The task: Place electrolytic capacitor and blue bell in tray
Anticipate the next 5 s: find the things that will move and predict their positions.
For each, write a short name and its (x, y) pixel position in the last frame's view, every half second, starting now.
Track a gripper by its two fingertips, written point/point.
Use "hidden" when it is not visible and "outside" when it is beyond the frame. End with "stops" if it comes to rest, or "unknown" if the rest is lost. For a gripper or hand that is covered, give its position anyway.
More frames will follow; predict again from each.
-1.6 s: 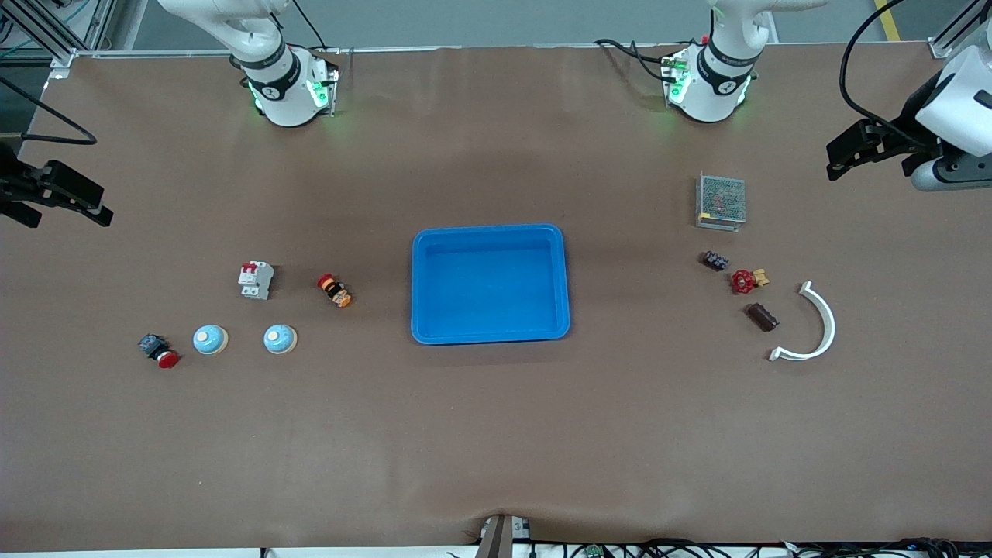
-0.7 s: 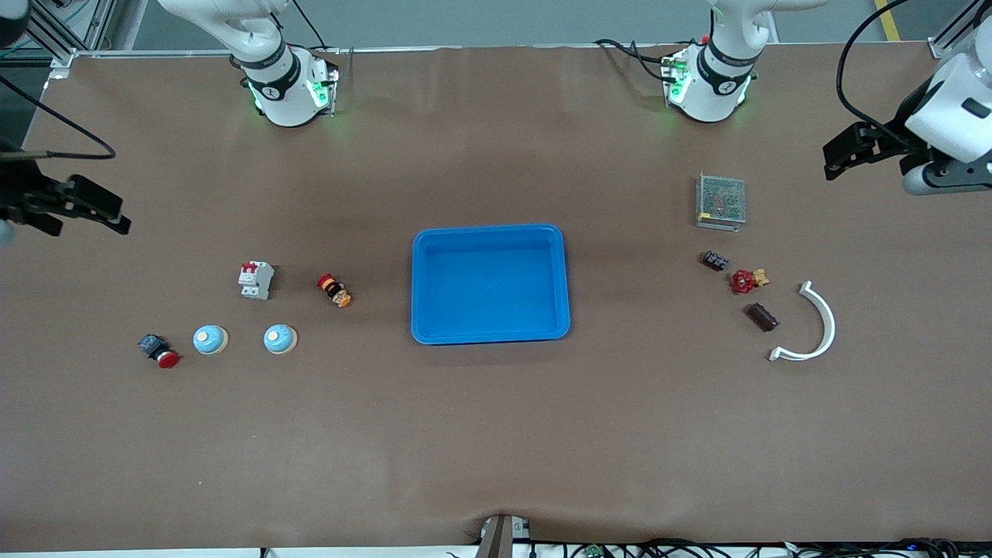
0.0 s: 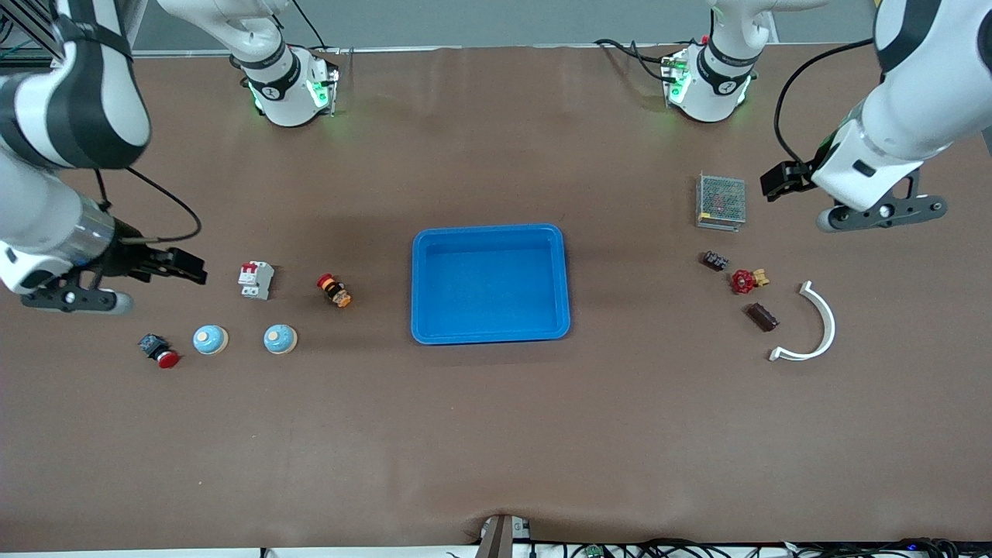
light blue bell: (279, 338) (279, 338) (279, 338) (279, 338) (279, 338) (279, 338) (279, 338) (298, 330) (361, 299) (420, 269) (445, 260)
small black capacitor: (715, 260) (715, 260) (715, 260) (715, 260) (715, 260) (715, 260) (715, 260) (715, 262) (718, 273) (703, 283) (660, 281)
robot's left gripper: (769, 198)/(830, 190) (716, 219)/(768, 209) (704, 239)/(746, 220) (714, 253)/(743, 227) (730, 272)/(750, 246) (720, 273)/(735, 249) (708, 273)/(721, 252) (708, 268)/(714, 257) (712, 281)/(718, 270) (698, 294)/(704, 283) (661, 291)/(667, 279)
robot's right gripper: (153, 277)/(203, 279) (195, 310)/(240, 314) (221, 320)/(262, 325) (247, 326)/(286, 330) (259, 329)/(297, 334) (259, 332)/(297, 337) (269, 336)/(296, 341) (281, 329)/(309, 333) (347, 292)/(378, 297) (411, 259)/(440, 265) (429, 255)/(456, 262)

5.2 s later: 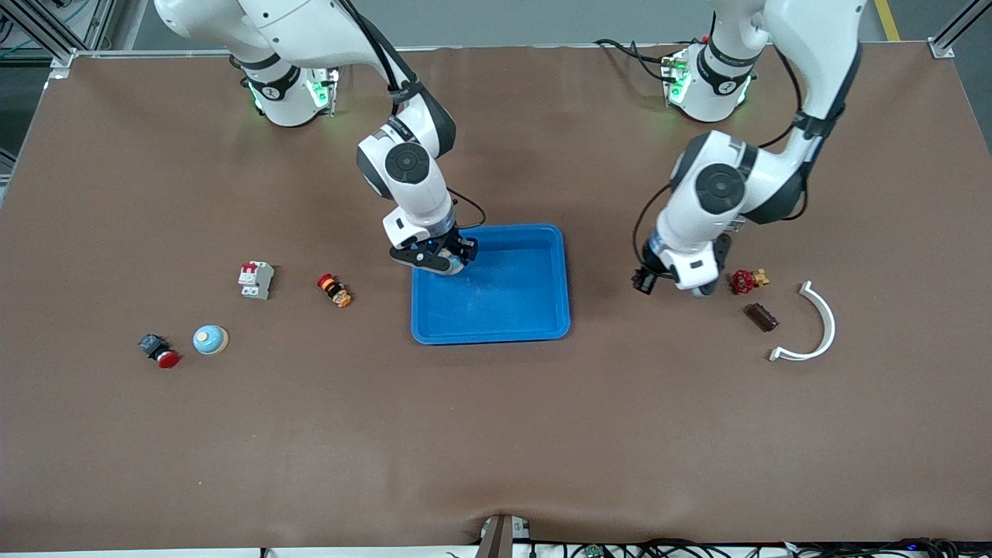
small black capacitor: (643, 279) (586, 270) (560, 265) (539, 262) (539, 260) hidden hidden (539, 260) stops
robot's left gripper: (640, 286)/(645, 273) (581, 276)/(583, 262) (543, 271)/(543, 257) (536, 266)/(536, 252) (536, 271)/(535, 255) (536, 293)/(535, 255) (576, 320)/(580, 278) (643, 338)/(656, 295) (704, 347)/(723, 308) (743, 343)/(767, 307) (755, 341)/(781, 310)
robot's right gripper: (438, 254)/(465, 261) (440, 258)/(465, 265) (431, 249)/(468, 263) (370, 291)/(411, 302) (276, 326)/(318, 333) (229, 327)/(270, 334) (190, 332)/(231, 338) (177, 337)/(217, 342) (190, 336)/(229, 340) stops

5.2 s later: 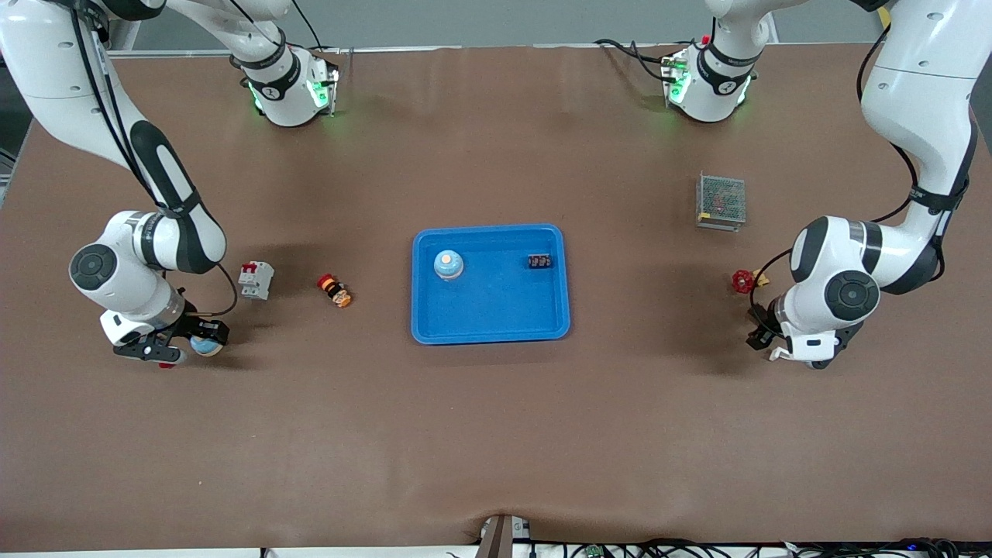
light blue bell: (206, 341) (215, 339) (281, 328) (349, 318) (413, 309) (439, 307) stops
dark brown capacitor: (761, 316) (761, 316) (761, 316) (756, 320) (741, 332) (690, 332) (636, 328) (598, 322) (573, 317) (553, 308) hidden
robot's left gripper: (755, 336)/(779, 307) (753, 327)/(771, 306) (760, 322)/(769, 311) (760, 329)/(768, 319) (738, 341)/(746, 330) (687, 340)/(695, 330) (633, 336)/(640, 324) (596, 331)/(603, 319) (571, 324)/(576, 312) (545, 309)/(549, 296) (536, 298)/(540, 287)
robot's right gripper: (195, 337)/(222, 341) (202, 335)/(230, 338) (255, 326)/(283, 333) (341, 308)/(368, 320) (407, 297)/(431, 311) (432, 295)/(454, 311) (431, 294)/(453, 310) (430, 295)/(458, 316) (374, 313)/(411, 333) (280, 339)/(323, 350) (209, 365)/(255, 365)

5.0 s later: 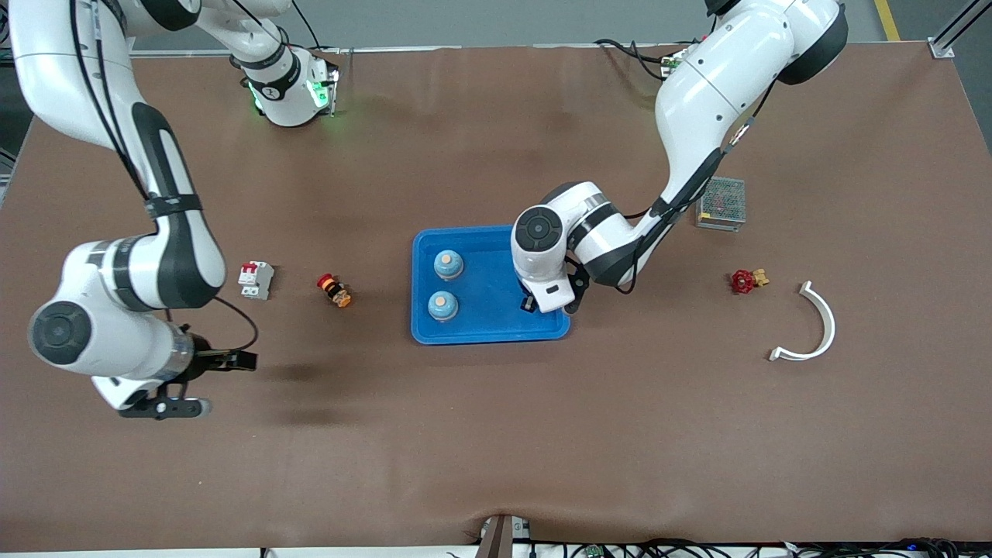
robot's left gripper: (536, 298)/(540, 287) (535, 306)/(544, 283) (538, 330)/(555, 294) (587, 360)/(612, 325) (645, 362)/(680, 331) (719, 353)/(764, 327) (786, 318)/(842, 298) (835, 274)/(898, 261) (824, 207)/(891, 200) (818, 186)/(882, 180) (818, 183)/(882, 177)
robot's right gripper: (205, 366)/(252, 365) (131, 352)/(183, 349) (53, 305)/(116, 305) (12, 225)/(83, 227) (34, 211)/(101, 212) (53, 216)/(116, 217) (62, 203)/(124, 204) stops

